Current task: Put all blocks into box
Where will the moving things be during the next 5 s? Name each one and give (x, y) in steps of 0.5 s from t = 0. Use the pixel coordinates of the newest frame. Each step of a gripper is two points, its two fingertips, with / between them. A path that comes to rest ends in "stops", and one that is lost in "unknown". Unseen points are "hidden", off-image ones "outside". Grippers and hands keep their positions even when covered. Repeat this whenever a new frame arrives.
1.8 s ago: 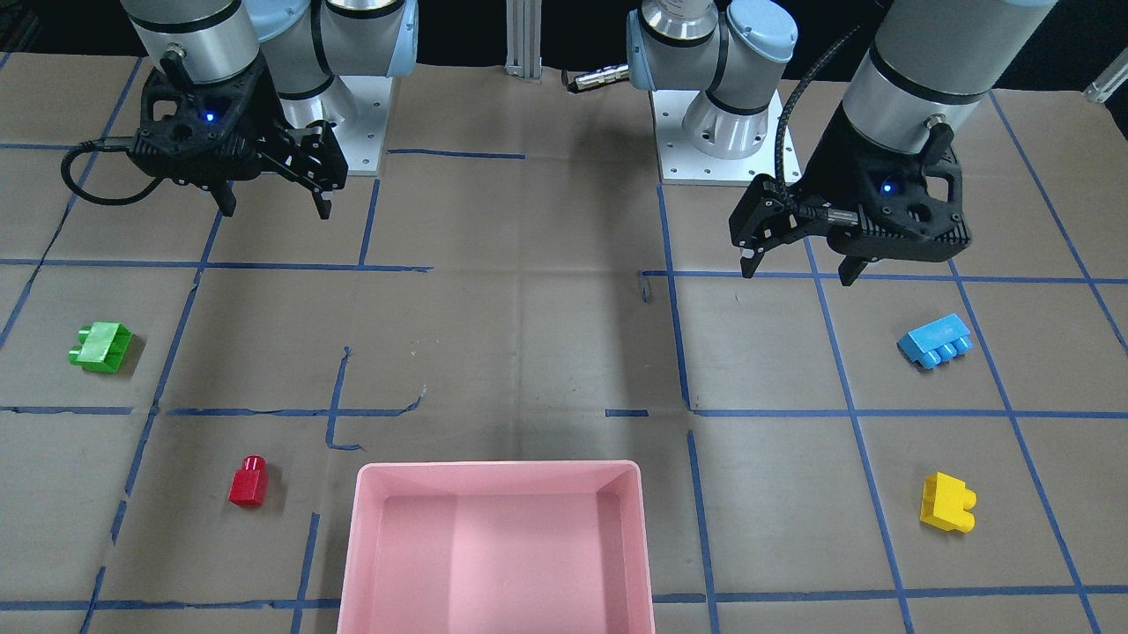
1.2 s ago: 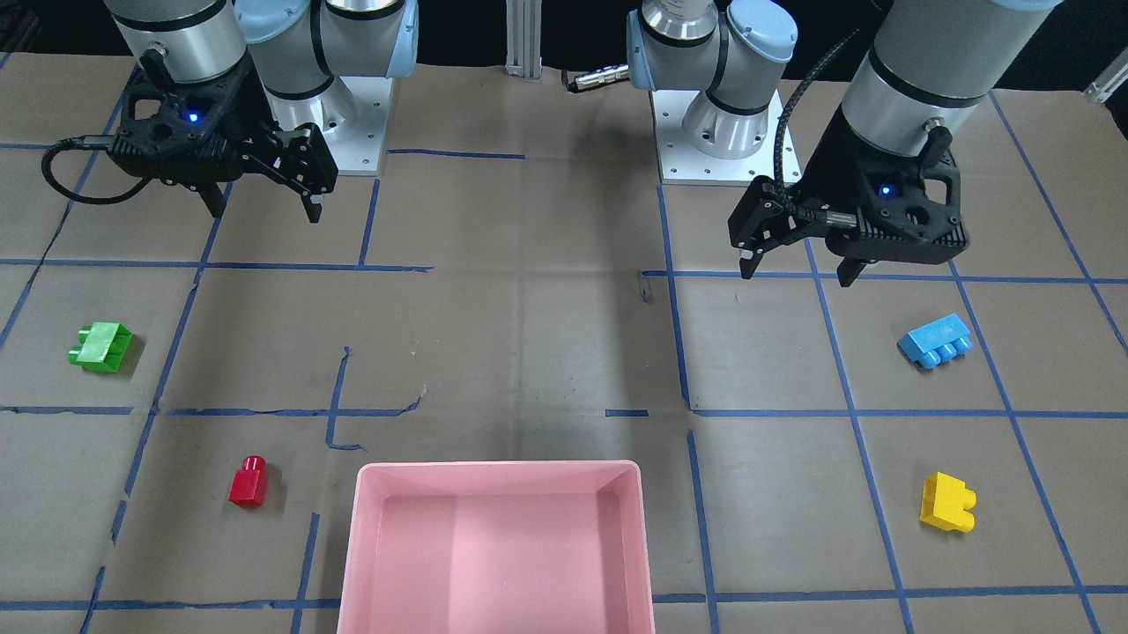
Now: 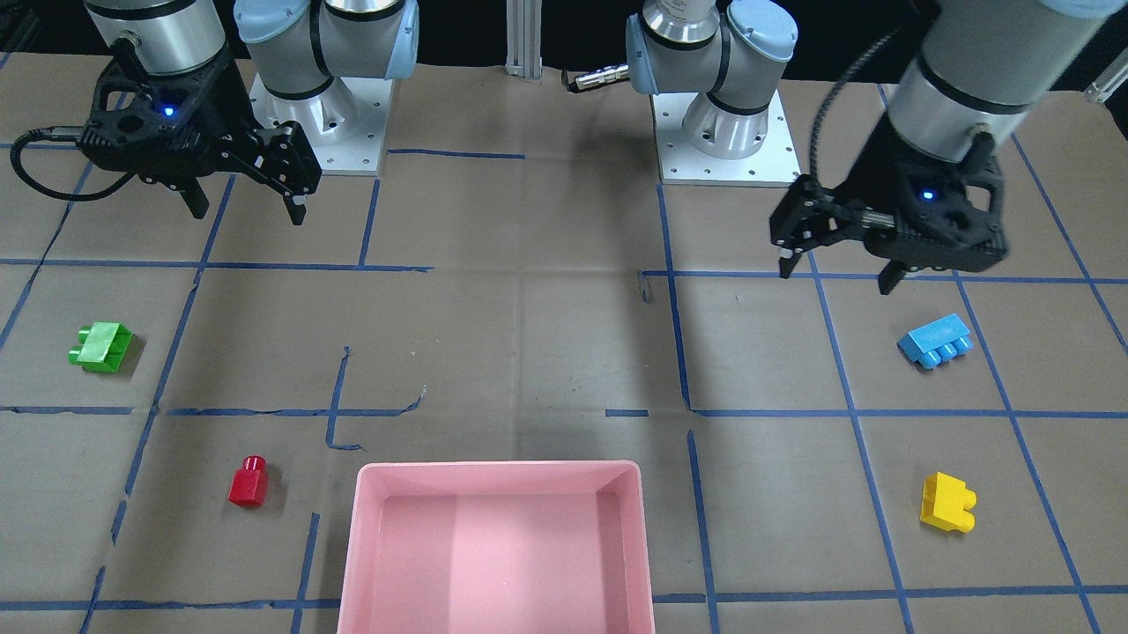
robot's left gripper: (975, 295)/(887, 276) (1080, 259)/(1010, 251) (1069, 238)/(1004, 227) (1058, 258)/(995, 216) (1041, 288)/(989, 237) (998, 323)/(951, 276) (967, 350)/(926, 304) (956, 358)/(918, 314) (947, 368)/(911, 323) (942, 366)/(908, 324) (948, 361)/(923, 332)
robot's right gripper: (298, 221)/(209, 214) (301, 219)/(213, 213) (304, 219)/(216, 214) (304, 222)/(217, 216) (308, 224)/(222, 218) (311, 224)/(226, 218) (271, 230)/(181, 230) (109, 256)/(21, 256) (68, 322)/outside (86, 345)/(23, 338) (125, 336)/(66, 331)

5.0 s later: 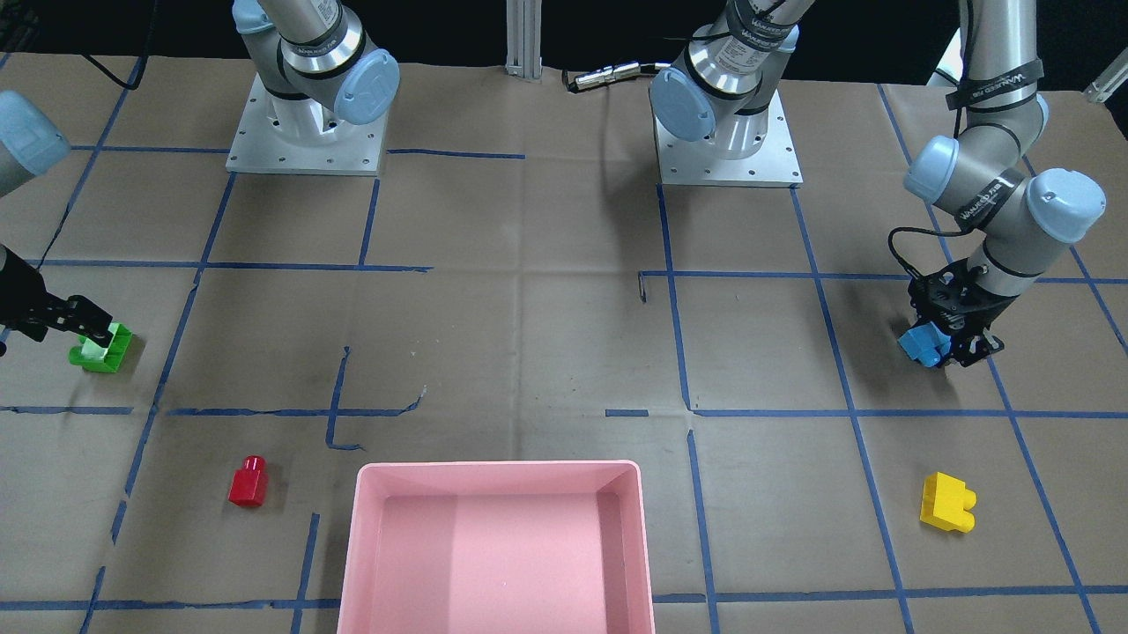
green block: (101, 347) (99, 349) (99, 350) (99, 350) (88, 348) (72, 343) (41, 343) (10, 342) (93, 365) (237, 411) (388, 482)
blue block: (934, 342) (980, 354) (1010, 371) (1010, 395) (895, 453) (723, 528) (659, 548) (596, 568) (572, 565) (569, 557) (569, 557)
robot's left gripper: (948, 361)/(923, 332) (995, 363)/(960, 337) (1029, 391)/(980, 369) (1026, 430)/(971, 418) (899, 526)/(839, 521) (690, 533)/(629, 532) (611, 552)/(557, 551) (623, 567)/(547, 567) (743, 568)/(651, 574) (954, 535)/(862, 532) (1102, 485)/(1013, 463)
robot's right gripper: (125, 336)/(66, 331) (120, 339)/(60, 334) (125, 346)/(67, 341) (128, 345)/(72, 341) (119, 343)/(78, 341) (69, 337)/(23, 333) outside (14, 354)/outside (134, 369)/(71, 366) (345, 399)/(288, 392) (485, 492)/(429, 484)

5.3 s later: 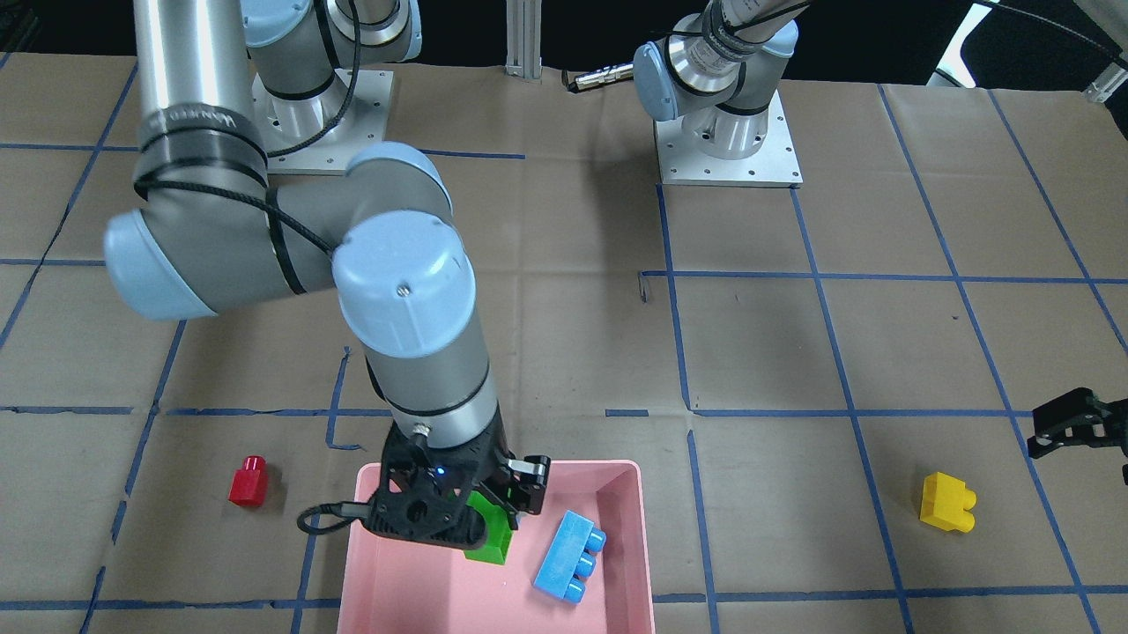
green block: (488, 530) (485, 548) (482, 566) (479, 578) stops
yellow block: (948, 502) (948, 502) (948, 502) (948, 502) (948, 503) (951, 507) (928, 528) (892, 557) (857, 586) (684, 589) (569, 589)
red block: (248, 483) (248, 483) (248, 483) (248, 483) (248, 483) (248, 483) (243, 483) (235, 483) (227, 483) (188, 476) (170, 472)
robot's left gripper: (1113, 474)/(1030, 449) (1038, 491)/(970, 470) (1008, 503)/(942, 481) (985, 510)/(921, 485) (974, 514)/(914, 488) (967, 514)/(920, 493) (1005, 521)/(959, 502) (1039, 535)/(984, 516) (867, 578)/(810, 571) (639, 571)/(584, 576) (601, 573)/(541, 581)
robot's right gripper: (536, 548)/(480, 541) (546, 556)/(459, 551) (376, 511)/(282, 506) (222, 485)/(134, 482) (264, 482)/(187, 481) (290, 487)/(220, 488) (280, 482)/(218, 481) (274, 485)/(241, 485) (244, 483)/(216, 483) (196, 475)/(162, 476) (188, 467)/(152, 468)

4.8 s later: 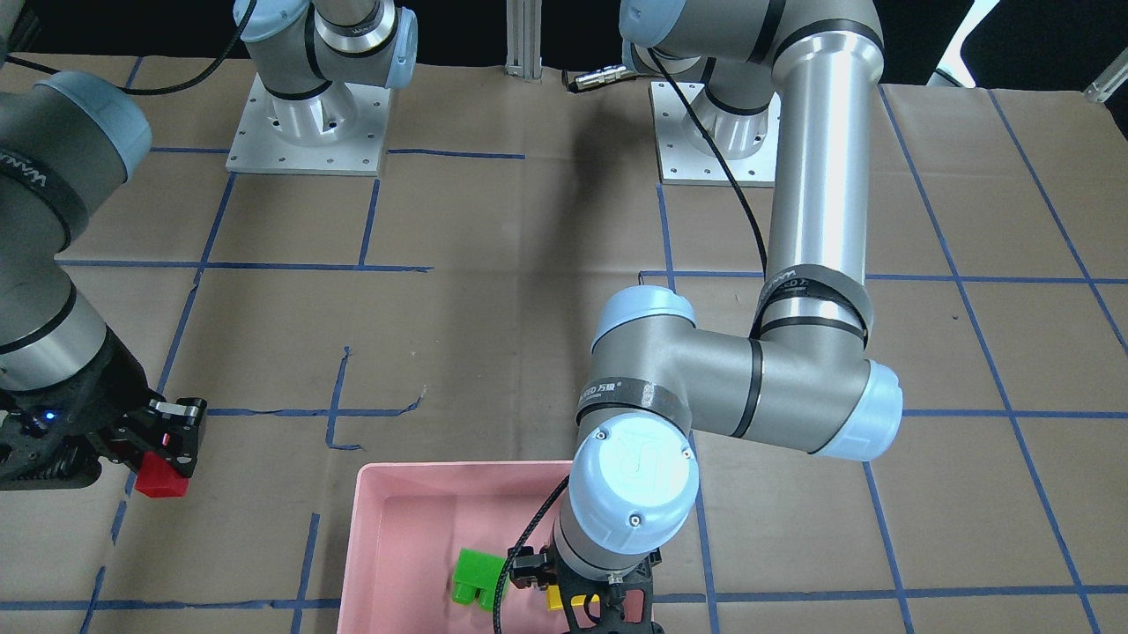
red block: (162, 472) (184, 473) (247, 480) (372, 501) (456, 531) (507, 532) (539, 519) stops
robot's left gripper: (599, 573)/(547, 580) (641, 572)/(557, 583) (786, 527)/(695, 532) (836, 365)/(747, 365) (817, 272)/(732, 267) (822, 271)/(736, 259) (826, 277)/(740, 267) (831, 286)/(743, 276) stops
robot's right gripper: (187, 468)/(152, 469) (193, 469)/(156, 471) (280, 476)/(245, 476) (444, 516)/(412, 516) (498, 526)/(436, 525) (497, 516)/(412, 515) (404, 404)/(314, 395) (363, 283)/(273, 274) (368, 242)/(281, 234) stops

